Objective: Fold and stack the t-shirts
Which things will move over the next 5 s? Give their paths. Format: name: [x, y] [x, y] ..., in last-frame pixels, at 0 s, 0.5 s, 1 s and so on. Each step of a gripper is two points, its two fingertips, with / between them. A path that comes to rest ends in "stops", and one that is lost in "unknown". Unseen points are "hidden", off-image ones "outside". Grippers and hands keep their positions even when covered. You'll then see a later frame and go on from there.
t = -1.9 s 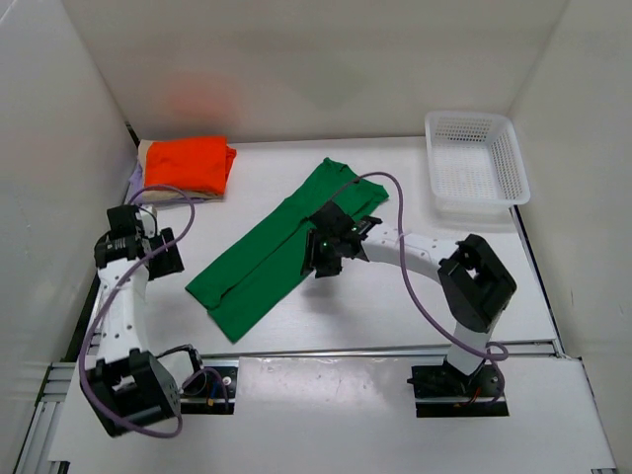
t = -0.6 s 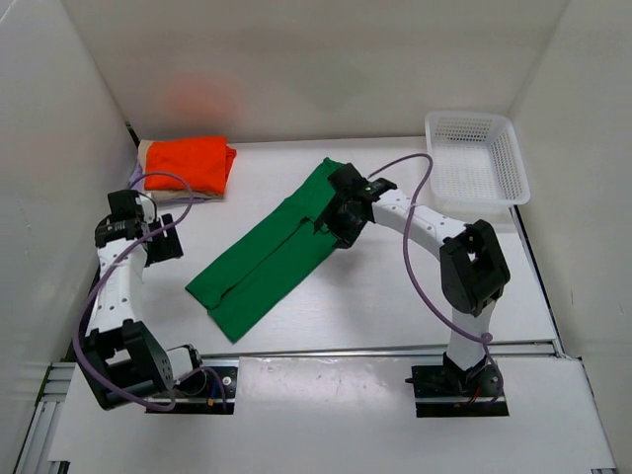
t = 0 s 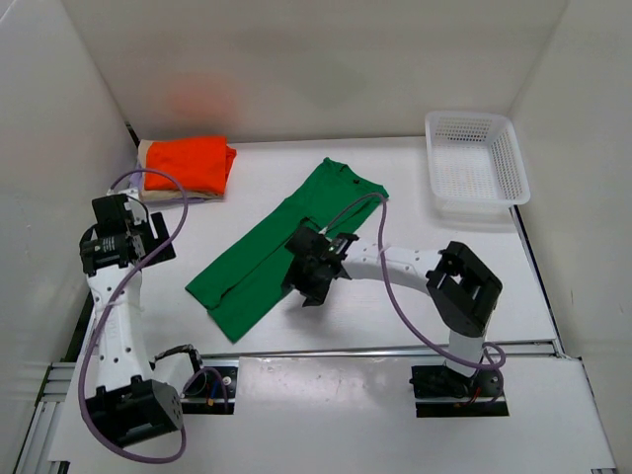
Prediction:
green t-shirt: [284, 248] [284, 248] [288, 249] [303, 254] [318, 259] [316, 258] [314, 256] [317, 238] stops
robot's left gripper: [132, 263]/[167, 252] [127, 274]/[166, 262] [123, 281]/[164, 268] [151, 260]/[188, 251] [225, 239]/[256, 247] [224, 231]/[256, 242] [214, 238]/[247, 249] [215, 232]/[248, 242] [171, 183]/[215, 188] [229, 274]/[258, 282] [251, 310]/[275, 316]
robot's right gripper: [284, 293]/[303, 303] [241, 316]/[257, 331] [246, 321]/[247, 322] [313, 331]/[313, 331] [339, 319]/[357, 322] [362, 186]/[363, 186] [350, 188]/[350, 188] [342, 146]/[348, 154] [345, 137]/[366, 142] [364, 296]/[386, 301] [359, 318]/[373, 322]

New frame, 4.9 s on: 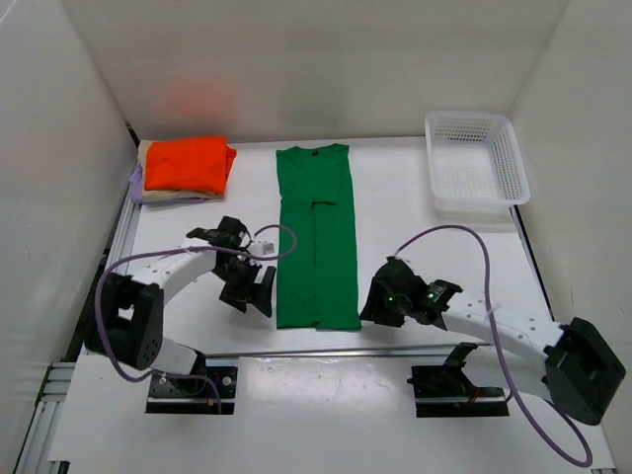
green t-shirt: [317, 238] [317, 238] [317, 238] [317, 236] [316, 216] [315, 203] [315, 200] [315, 200] [315, 200] [317, 205] [319, 208]
robot's left gripper: [246, 310]/[271, 314] [263, 308]/[285, 314] [274, 327]/[289, 329] [281, 319]/[283, 319] [285, 262]/[287, 263] [283, 217]/[284, 217] [272, 208]/[283, 211] [249, 207]/[265, 209] [261, 210]/[278, 213] [268, 249]/[284, 248] [268, 263]/[284, 263]
robot's right gripper: [361, 316]/[374, 319] [356, 320]/[370, 324] [351, 320]/[365, 323] [352, 318]/[352, 318] [345, 246]/[345, 246] [352, 202]/[352, 202] [348, 200]/[354, 203] [357, 207]/[365, 211] [349, 227]/[359, 230] [346, 252]/[349, 252] [348, 260]/[356, 263]

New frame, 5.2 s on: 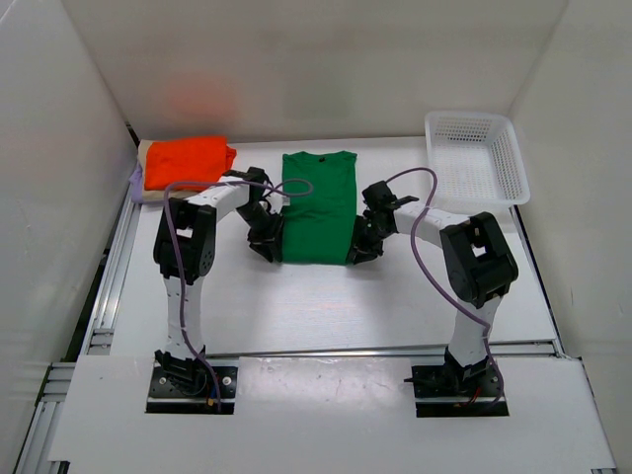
green t-shirt: [319, 208] [318, 209] [310, 249] [314, 277] [320, 276] [323, 273] [321, 267] stops
robot's left gripper: [272, 260]/[282, 260] [274, 261]/[276, 261] [251, 284]/[253, 284] [257, 273]/[259, 274] [270, 261]/[272, 262] [275, 250]/[277, 250] [260, 233]/[272, 235] [254, 228]/[270, 229] [266, 243]/[275, 242] [274, 243]/[275, 243] [284, 226]/[285, 226]
robot's right gripper: [347, 259]/[353, 262] [348, 259]/[348, 259] [349, 285]/[349, 285] [358, 296]/[358, 296] [368, 278]/[368, 278] [368, 254]/[368, 254] [363, 230]/[375, 236] [346, 223]/[360, 226] [339, 228]/[348, 230] [344, 229]/[344, 229] [362, 229]/[362, 229]

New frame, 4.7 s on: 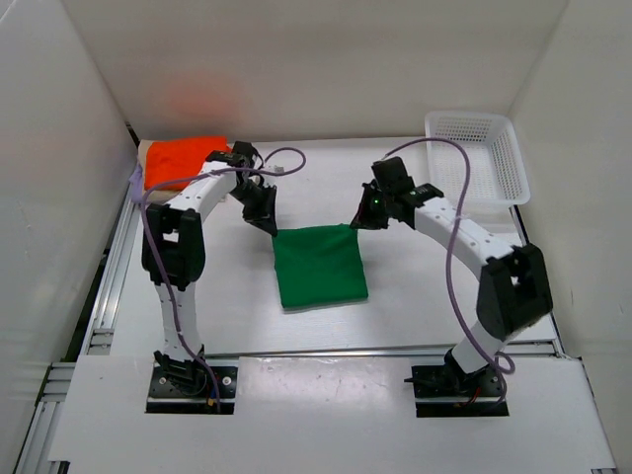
green t-shirt: [319, 267] [321, 263] [320, 262] [320, 262] [310, 257] [308, 255] [308, 256] [309, 258] [311, 258] [282, 231] [237, 177]
robot's left gripper: [276, 234]/[277, 234] [283, 228]/[285, 228] [270, 226]/[280, 227] [282, 235]/[289, 237] [275, 243]/[283, 246] [269, 267]/[279, 271] [264, 284]/[275, 289] [251, 258]/[275, 259] [274, 269]/[286, 265] [253, 235]/[255, 235] [216, 167]/[219, 168]
robot's right gripper: [353, 224]/[353, 224] [363, 227]/[363, 227] [356, 217]/[366, 220] [356, 224]/[356, 224] [346, 237]/[346, 237] [331, 254]/[331, 254] [334, 278]/[334, 278] [335, 258]/[346, 261] [340, 265]/[351, 268] [353, 253]/[363, 257] [373, 249]/[384, 254]

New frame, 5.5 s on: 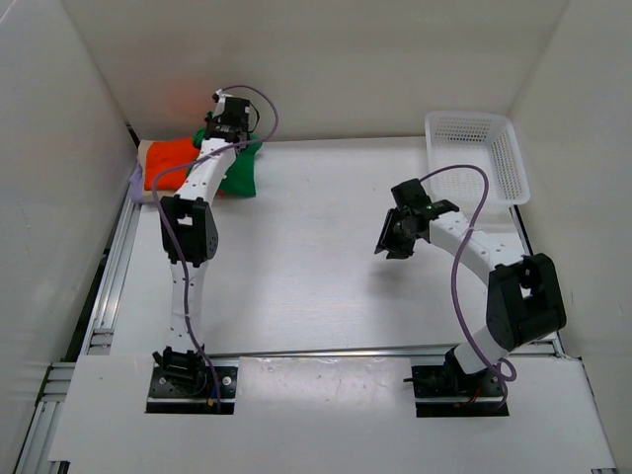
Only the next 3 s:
green t-shirt: [227, 160] [186, 157] [165, 160] stops
robot's left gripper: [202, 149]/[205, 149] [145, 139]/[148, 139] [129, 163]/[156, 158] [113, 149]/[141, 142] [133, 176]/[174, 172] [140, 308]/[180, 301] [139, 321]/[178, 310]
robot's right gripper: [377, 251]/[387, 256] [380, 260]/[391, 264] [379, 258]/[390, 262] [376, 252]/[387, 256] [384, 243]/[404, 250] [404, 283]/[427, 292] [410, 289]/[437, 300]

